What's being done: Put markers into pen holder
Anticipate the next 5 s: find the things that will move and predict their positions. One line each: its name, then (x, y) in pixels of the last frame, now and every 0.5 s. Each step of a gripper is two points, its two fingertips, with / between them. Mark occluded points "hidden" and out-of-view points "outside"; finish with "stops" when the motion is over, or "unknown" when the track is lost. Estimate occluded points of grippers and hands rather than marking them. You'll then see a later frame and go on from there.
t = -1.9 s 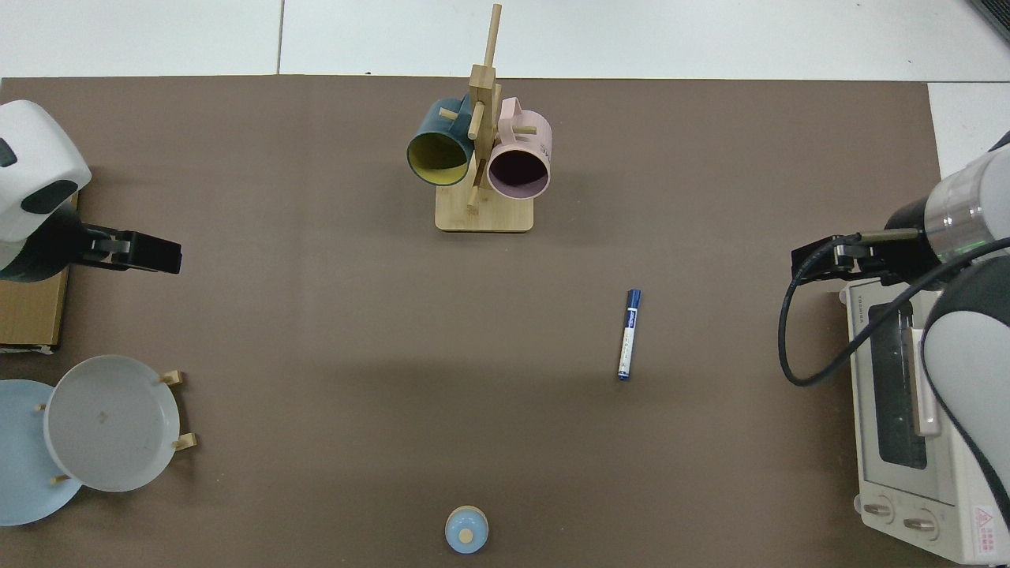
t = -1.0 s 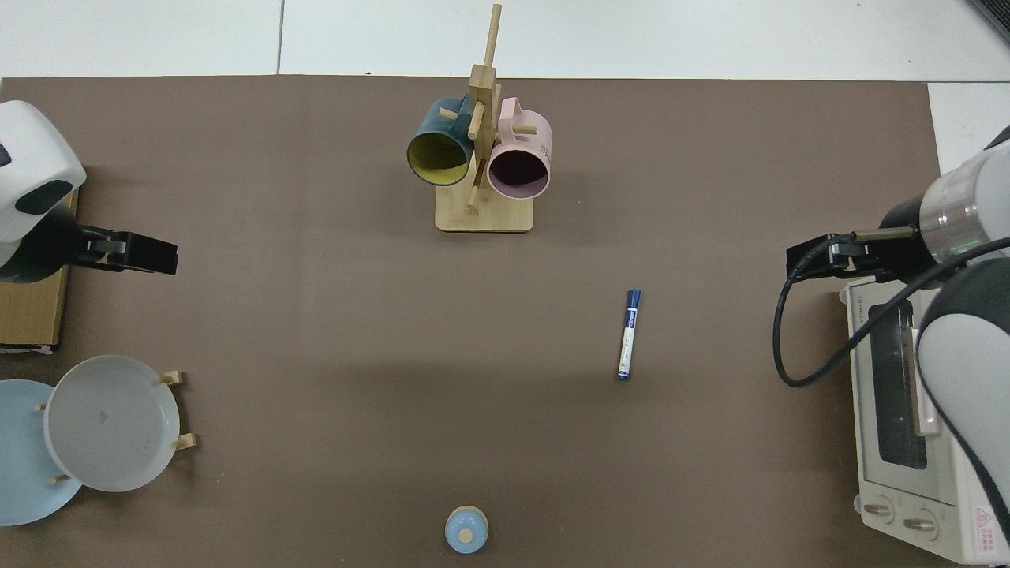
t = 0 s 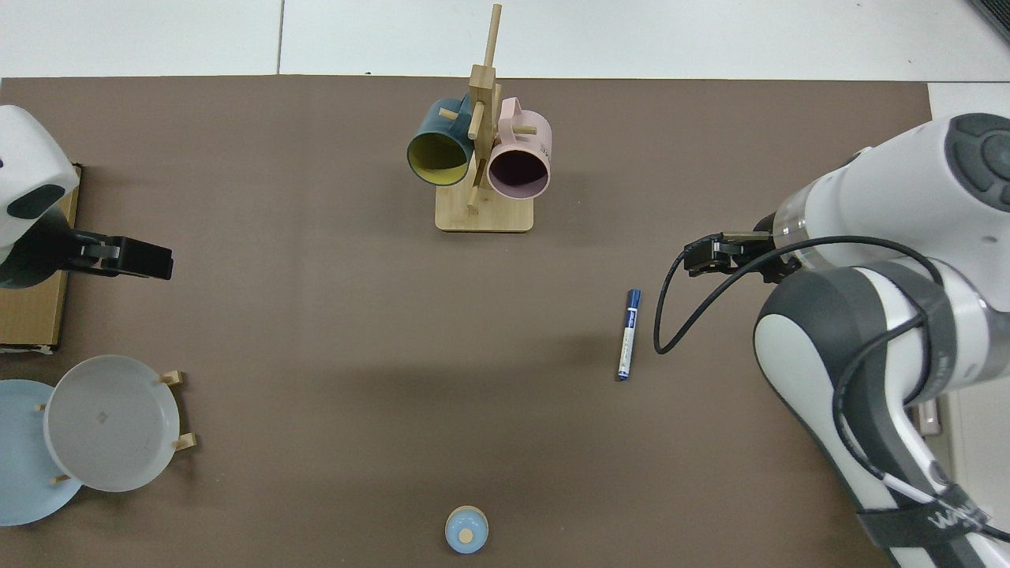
white marker with blue cap: (628, 334) (628, 334) (628, 334) (628, 334) (628, 334) (631, 333) (636, 329) (657, 309) (656, 314) (582, 336) (563, 338)
robot's left gripper: (166, 270)/(79, 263) (165, 273)/(78, 265) (162, 274)/(75, 267) (161, 275)/(74, 268) (161, 275)/(74, 268) (161, 275)/(74, 268) (171, 275)/(85, 266) (174, 251)/(86, 240) (223, 270)/(148, 223) (262, 295)/(214, 227) (312, 344)/(283, 266)
robot's right gripper: (761, 276)/(693, 271) (716, 297)/(655, 288) (671, 307)/(616, 297) (669, 312)/(618, 300) (657, 314)/(626, 306) (650, 314)/(629, 309) (648, 304)/(638, 301) (671, 279)/(660, 276) (671, 288)/(659, 283) (609, 309)/(599, 299) (581, 302)/(574, 290)

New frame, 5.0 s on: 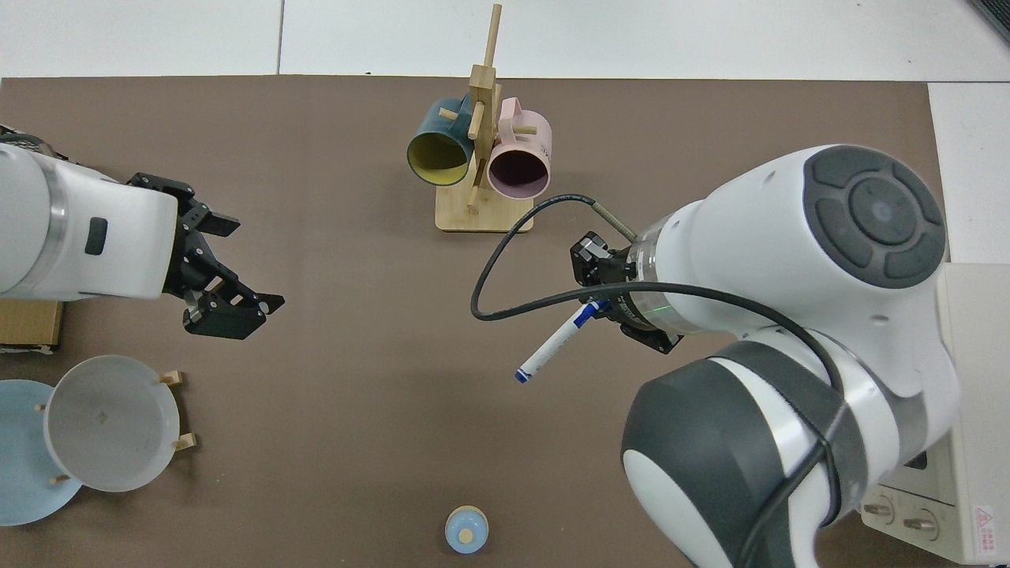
white marker with blue cap: (562, 338) (526, 319) (481, 341) (481, 341) (486, 347) (490, 345) (468, 334) (407, 318) (281, 298) (104, 273) (17, 238)
robot's left gripper: (318, 348)/(290, 269) (436, 403)/(404, 320) (467, 411)/(433, 332) (471, 388)/(452, 350) (461, 370)/(454, 356) (463, 373)/(456, 359) (438, 365)/(431, 352) (381, 348)/(373, 334) (206, 320)/(200, 305) (27, 296)/(22, 279) outside
robot's right gripper: (580, 302)/(572, 290) (536, 319)/(530, 307) (525, 325)/(519, 313) (525, 326)/(519, 314) (526, 333)/(519, 320) (572, 344)/(530, 276) (755, 302)/(681, 270) (850, 284)/(768, 278) (892, 285)/(809, 282) stops

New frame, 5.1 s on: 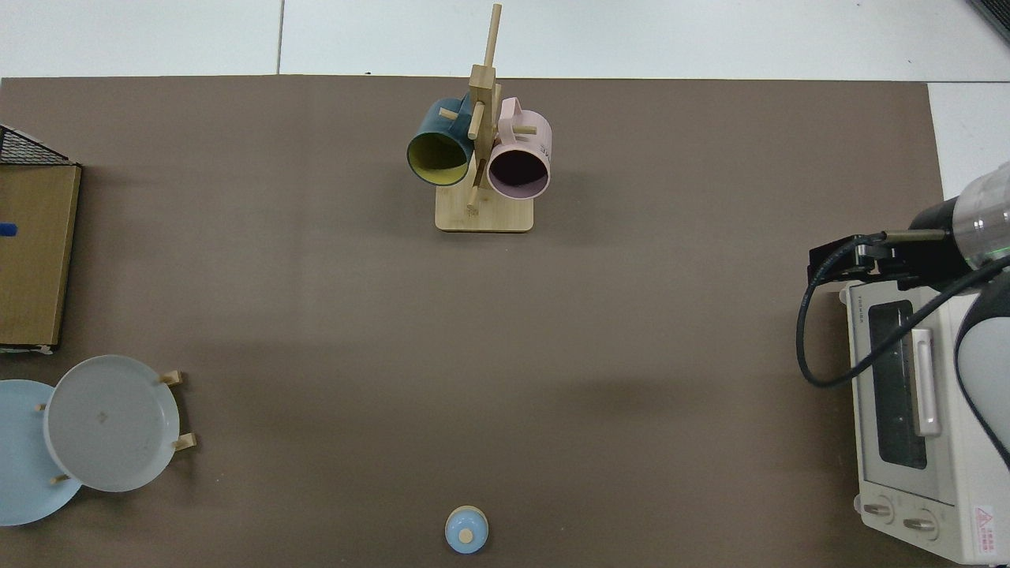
robot's left gripper: outside outside outside outside outside outside outside outside (103, 282)/(16, 252) (164, 272)/(76, 264) (160, 271)/(72, 265)

